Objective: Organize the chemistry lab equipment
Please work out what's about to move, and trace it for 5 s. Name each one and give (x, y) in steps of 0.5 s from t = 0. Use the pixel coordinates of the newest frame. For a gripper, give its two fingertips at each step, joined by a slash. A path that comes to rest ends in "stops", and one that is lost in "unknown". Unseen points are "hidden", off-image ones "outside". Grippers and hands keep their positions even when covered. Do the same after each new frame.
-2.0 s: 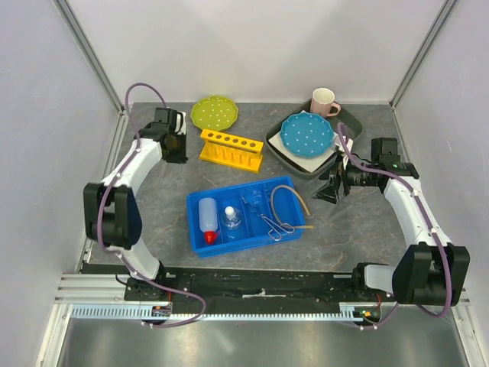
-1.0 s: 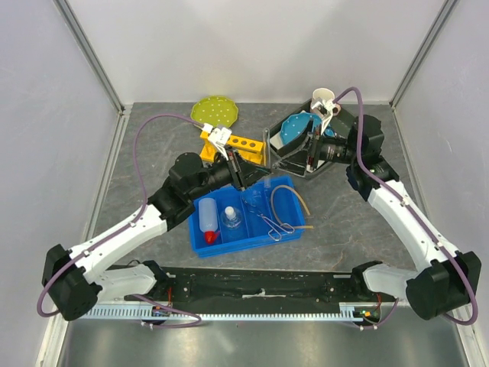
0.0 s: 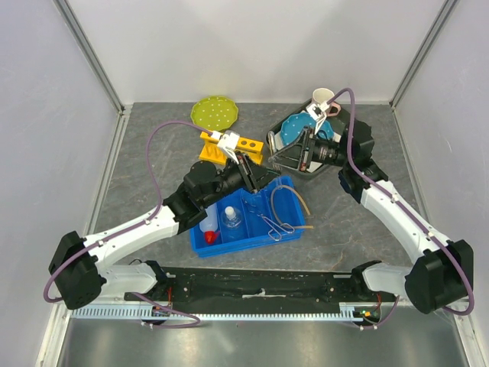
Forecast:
clear glass test tube: (275, 161) (276, 171) (271, 182) (271, 187) (271, 189) (236, 167) (206, 144) (199, 134) (200, 131) (201, 133) (203, 137)
robot's left gripper: (278, 170)/(280, 171) (250, 164)/(262, 167) (252, 156)/(262, 155) (262, 165)/(269, 164) (265, 168)/(268, 168) (230, 149)/(233, 148) (189, 125)/(193, 124) (192, 114)/(196, 114) (196, 113)/(199, 113) (198, 117)/(201, 117) (200, 121)/(203, 121)
robot's right gripper: (269, 159)/(270, 158) (269, 168)/(270, 166) (264, 180)/(264, 178) (262, 184)/(263, 182) (262, 186)/(263, 184) (282, 188)/(288, 169) (308, 196)/(320, 178) (315, 194)/(328, 176) stops

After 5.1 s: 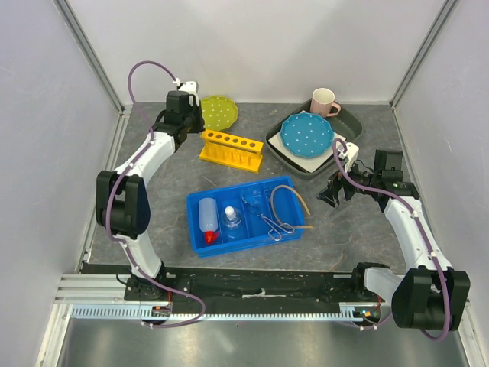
blue polka-dot plate: (306, 135) (306, 135) (306, 135) (306, 135) (306, 135) (305, 134) (301, 130) stops
white square plate: (306, 141) (306, 141) (306, 141) (306, 141) (306, 141) (305, 140) (300, 137) stops
robot's left gripper: (200, 122)/(203, 122) (198, 129)/(209, 129) (168, 116)/(193, 115) (167, 176)/(190, 176) stops
robot's right gripper: (317, 195)/(330, 178) (317, 195)/(330, 178) (321, 193)/(335, 177) (330, 190)/(349, 183) (337, 174)/(348, 175) (330, 168)/(337, 171) (317, 165)/(329, 169) (319, 169)/(336, 173) (325, 170)/(339, 173) (350, 171)/(356, 174) (351, 167)/(354, 170)

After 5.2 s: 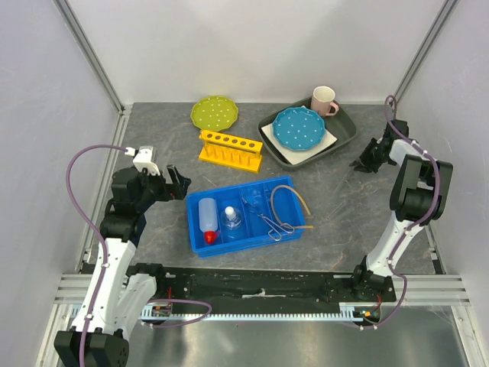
clear glass test tube: (347, 177) (346, 176) (342, 174) (321, 172) (314, 174) (309, 174) (305, 173) (303, 174) (300, 178) (297, 183) (295, 188)
robot's left gripper: (166, 179)/(189, 179) (175, 177)/(196, 180) (229, 182)/(239, 187) (285, 194)/(299, 198) (308, 194)/(318, 195) (316, 193)/(318, 194) (310, 191)/(312, 191) (311, 188)/(313, 188) (291, 183)/(301, 187) (274, 164)/(285, 165) (290, 174)/(299, 174)
robot's right gripper: (352, 166)/(355, 169) (352, 165)/(354, 167) (347, 154)/(349, 156) (319, 153)/(321, 153) (313, 156)/(315, 156) (309, 159)/(312, 159) (301, 167)/(308, 165) (298, 174)/(299, 173) (298, 174)/(300, 173) (291, 190)/(292, 188) (288, 195)/(289, 193)

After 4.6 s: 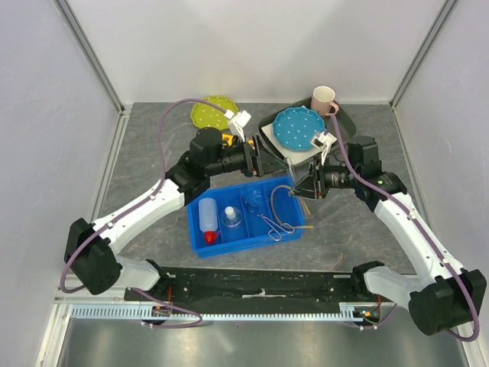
clear glass test tube: (296, 184) (295, 190) (282, 191) (234, 158) (213, 138) (210, 133) (210, 134) (211, 137) (211, 142) stops
robot's left gripper: (277, 165)/(288, 166) (293, 174)/(297, 175) (280, 174)/(283, 175) (216, 130)/(220, 130) (207, 111)/(211, 112) (208, 114)/(213, 115) (210, 115)/(214, 115) (210, 121)/(214, 121) (212, 127)/(216, 127) (209, 128)/(219, 130) (191, 115)/(212, 118)
robot's right gripper: (290, 192)/(291, 190) (288, 195)/(289, 193) (287, 205)/(295, 187) (303, 190)/(315, 171) (303, 203)/(314, 186) (305, 200)/(316, 183) (306, 199)/(317, 182) (306, 199)/(317, 182) (307, 198)/(318, 182) (310, 197)/(321, 182) (315, 195)/(327, 179)

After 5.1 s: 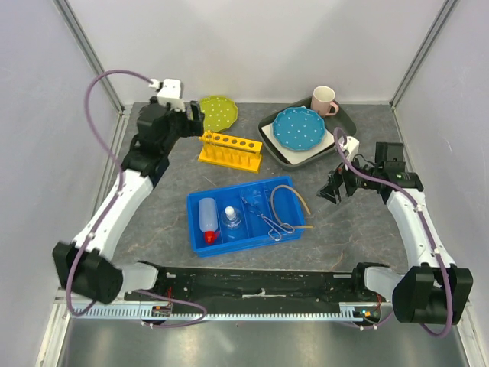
clear glass test tube: (323, 203) (323, 203) (323, 203) (323, 203) (323, 203) (323, 202) (321, 200) (319, 197) (318, 190) (315, 175) (307, 183)
robot's left gripper: (178, 111)/(202, 114) (153, 159)/(180, 160) (157, 177)/(182, 178) (157, 177)/(182, 178) (158, 177)/(183, 179) (160, 178)/(184, 179) (161, 178)/(185, 179) (161, 178)/(185, 179) (167, 178)/(190, 181) (217, 180)/(228, 180) (274, 173)/(289, 168)
robot's right gripper: (318, 192)/(331, 176) (323, 184)/(340, 174) (326, 198)/(344, 195) (323, 196)/(343, 200) (318, 201)/(339, 205) (312, 196)/(331, 198) (313, 195)/(325, 194) (317, 193)/(322, 192) (318, 186)/(322, 185) (312, 175)/(316, 174) (298, 183)/(301, 181)

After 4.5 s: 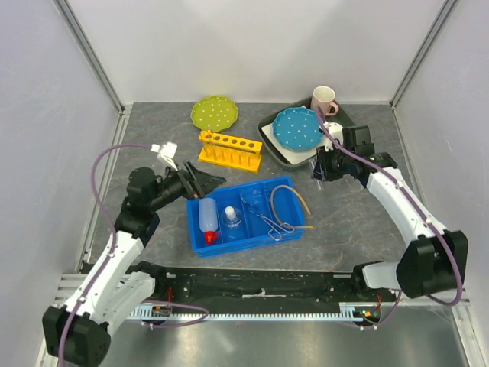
clear glass test tube: (316, 175) (307, 182) (300, 189) (291, 188) (258, 178) (231, 149) (226, 145) (223, 143) (222, 146) (223, 149) (224, 150)
robot's left gripper: (213, 179)/(224, 179) (272, 173)/(286, 169) (287, 176)/(299, 173) (293, 177)/(297, 176) (251, 162)/(255, 161) (225, 129)/(230, 130) (223, 127)/(228, 128) (220, 124)/(225, 125) (219, 130)/(224, 131) (221, 135)/(225, 136) (219, 139)/(226, 141)
robot's right gripper: (313, 175)/(317, 174) (298, 182)/(301, 180) (295, 186)/(297, 184) (294, 188)/(297, 186) (304, 196)/(312, 176) (317, 202)/(325, 184) stops

